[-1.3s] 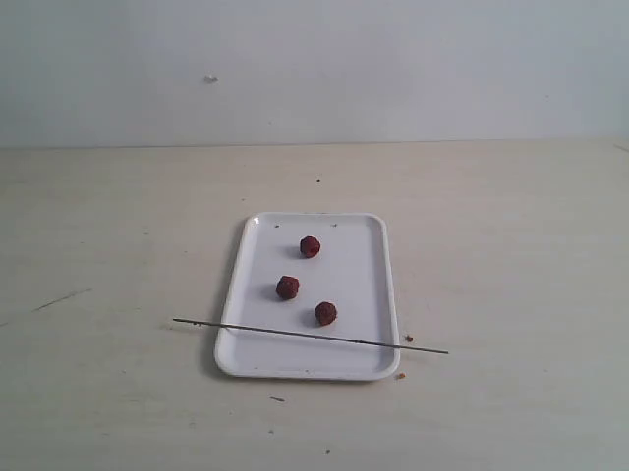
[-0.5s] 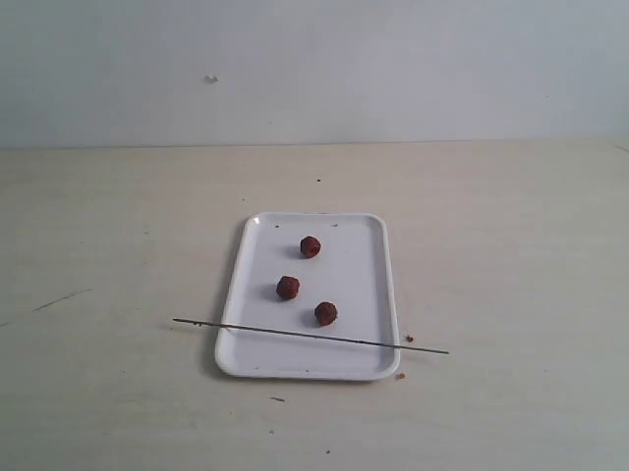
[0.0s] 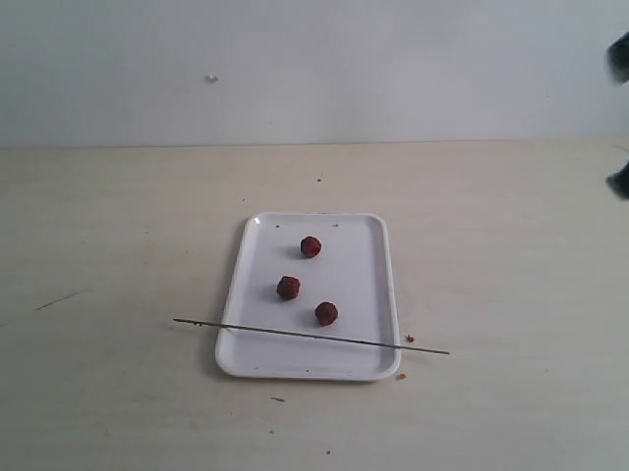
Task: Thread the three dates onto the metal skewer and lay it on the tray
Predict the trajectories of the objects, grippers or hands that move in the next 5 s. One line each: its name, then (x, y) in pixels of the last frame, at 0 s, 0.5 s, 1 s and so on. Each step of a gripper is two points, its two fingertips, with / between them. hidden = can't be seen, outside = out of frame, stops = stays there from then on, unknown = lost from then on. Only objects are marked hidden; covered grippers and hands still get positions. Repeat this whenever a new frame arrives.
thin metal skewer: (311, 336) (311, 336) (311, 336) (311, 336) (311, 336) (309, 345) (298, 252) (381, 192) (463, 132) (490, 104) (454, 116)
robot's right gripper: outside (432, 295)/(432, 294) (336, 338)/(337, 315) (338, 337)/(339, 313) (347, 355)/(348, 331) (353, 361)/(353, 358) (340, 281)/(341, 279) (373, 169)/(375, 168) (462, 130)/(464, 130) (492, 152)/(494, 152) (466, 156)/(468, 155)

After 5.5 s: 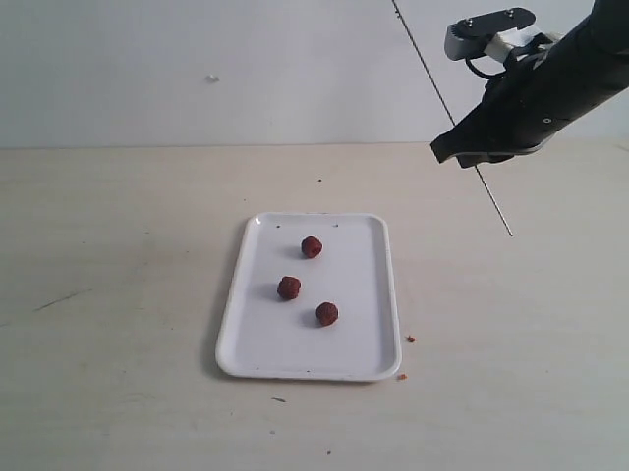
thin metal skewer: (452, 118) (450, 120) (450, 131) (450, 128) (449, 125) (449, 123) (448, 119) (447, 116) (448, 113) (442, 144) (429, 197)
dark red date: (288, 287) (288, 287) (288, 287) hidden hidden hidden hidden (288, 289) hidden hidden (298, 106)
robot's left gripper: outside (109, 185)/(110, 185) (271, 217)/(295, 245) (296, 257)/(276, 300) (305, 273)/(288, 316) (306, 277)/(289, 319) (296, 274)/(282, 316) (292, 284)/(284, 308) (279, 273)/(279, 297) (240, 192)/(262, 205) (284, 136)/(308, 124)
robot's right gripper: (463, 158)/(464, 157) (463, 163)/(465, 162) (464, 173)/(466, 172) (464, 169)/(465, 168) (463, 167)/(465, 167) (463, 166)/(465, 165) (463, 163)/(464, 162) (461, 161)/(463, 160) (461, 155)/(462, 155) (485, 204)/(486, 203) (431, 245)/(432, 245)

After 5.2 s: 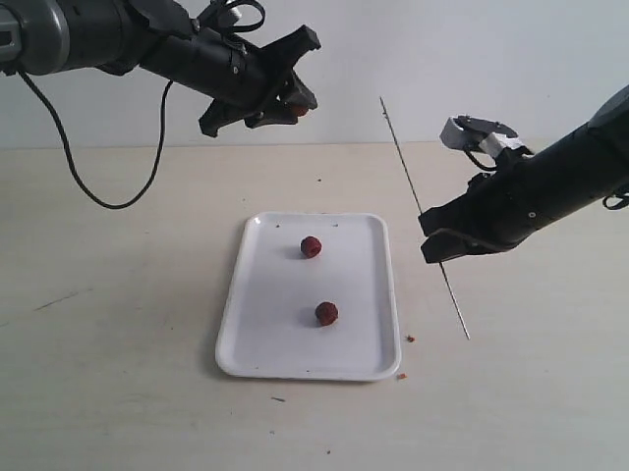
thin metal skewer: (425, 218) (374, 239) (368, 237) (368, 234) (363, 228) (356, 195) (348, 144) (348, 129) (375, 146) (433, 174) (455, 188)
dark red date: (298, 106) (304, 103) (309, 99) (310, 100) (312, 106) (319, 111) (337, 121) (345, 122) (371, 144) (427, 167) (448, 179)
robot's left gripper: (295, 116)/(316, 99) (302, 115)/(322, 96) (306, 110)/(327, 92) (307, 111)/(327, 93) (310, 119)/(331, 101) (314, 123)/(335, 106) (335, 133)/(357, 117) (329, 143)/(368, 118) (322, 132)/(373, 110) (288, 164)/(334, 181) (342, 205)/(336, 262)
robot's right gripper: (424, 255)/(425, 255) (375, 281)/(376, 281) (371, 280)/(372, 280) (370, 276)/(372, 276) (366, 269)/(367, 269) (354, 232)/(355, 232) (347, 183)/(348, 183) (346, 171)/(348, 171) (375, 187)/(377, 187) (462, 209)/(463, 209) (457, 218)/(458, 218)

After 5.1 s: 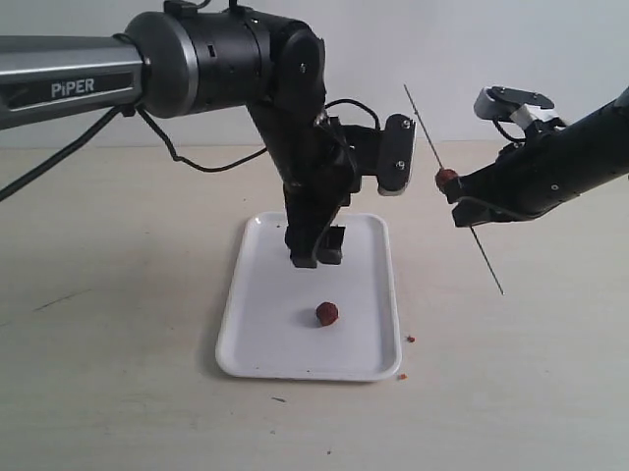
thin metal skewer: (454, 189) (449, 189) (448, 186) (448, 185) (448, 184) (448, 184) (447, 182) (447, 182) (443, 195) (439, 233) (435, 254)
dark red date: (447, 181) (442, 181) (442, 178) (442, 177) (442, 176) (441, 176) (441, 175) (441, 175) (436, 187) (430, 224) (428, 242)
dark red date: (326, 313) (326, 313) (326, 313) (326, 313) (326, 313) (326, 313) (324, 316) (321, 309) (339, 251) hidden hidden
robot's left gripper: (343, 205)/(334, 262) (321, 220)/(300, 270) (333, 275)/(299, 317) (344, 285)/(300, 320) (346, 290)/(298, 320) (346, 301)/(302, 328) (328, 313)/(313, 322) (323, 305)/(312, 315) (333, 250)/(333, 264) (334, 214)/(346, 221) (338, 147)/(352, 142)
robot's right gripper: (455, 220)/(457, 220) (452, 222)/(454, 222) (452, 218)/(453, 217) (452, 217)/(453, 217) (452, 216)/(453, 216) (451, 215)/(452, 215) (450, 214)/(451, 214) (450, 214)/(452, 214) (447, 227)/(448, 227) (444, 261)/(445, 261) (435, 282)/(436, 282)

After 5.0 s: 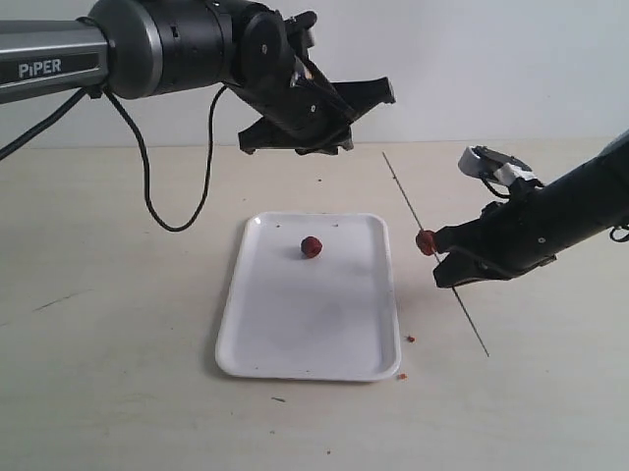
thin metal skewer: (435, 254) (405, 258) (407, 258) (408, 253) (408, 244) (404, 236) (405, 231) (401, 222) (397, 196) (390, 163) (384, 157)
dark red date: (428, 242) (396, 247) (396, 246) (397, 242) (398, 234) (395, 227) (397, 223) (394, 215) (393, 192) (389, 162) (384, 159)
robot's left gripper: (338, 147)/(352, 142) (355, 123)/(367, 115) (333, 123)/(345, 116) (320, 124)/(332, 118) (320, 124)/(332, 118) (324, 125)/(335, 118) (333, 126)/(344, 119) (334, 125)/(345, 119) (358, 127)/(370, 121) (371, 135)/(384, 130) (373, 148)/(387, 143)
robot's right gripper: (435, 282)/(436, 282) (407, 287)/(408, 287) (409, 282)/(410, 281) (418, 280)/(419, 280) (416, 278)/(417, 278) (411, 271)/(412, 271) (413, 266)/(414, 266) (410, 256)/(411, 256) (403, 231)/(404, 231) (399, 196)/(400, 196) (389, 198)/(390, 198)

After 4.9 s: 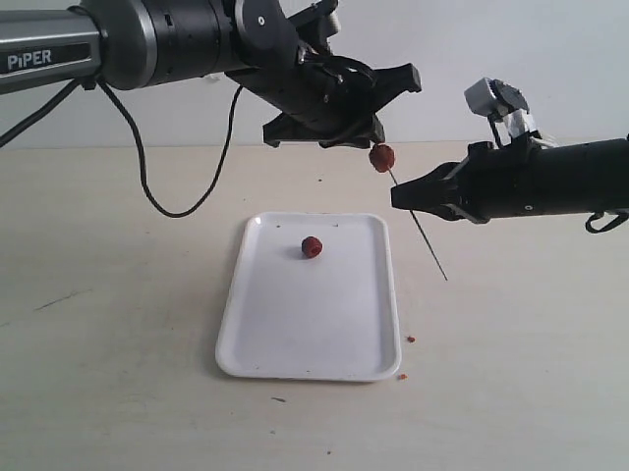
thin metal skewer: (383, 158) (385, 154) (414, 150) (435, 142) stops
dark red date: (382, 158) (391, 165) (419, 164) (440, 156) stops
dark red date: hidden (379, 144) (406, 141) (428, 134) stops
robot's left gripper: (373, 145)/(386, 140) (359, 164)/(411, 150) (306, 141)/(359, 150) (292, 198)/(338, 220) (308, 194)/(306, 243) (319, 222)/(289, 262) (328, 228)/(295, 264) (325, 232)/(301, 258) (318, 239)/(299, 259) stops
robot's right gripper: (392, 195)/(393, 195) (386, 191)/(387, 191) (417, 193)/(419, 193) (441, 169)/(442, 169) stops

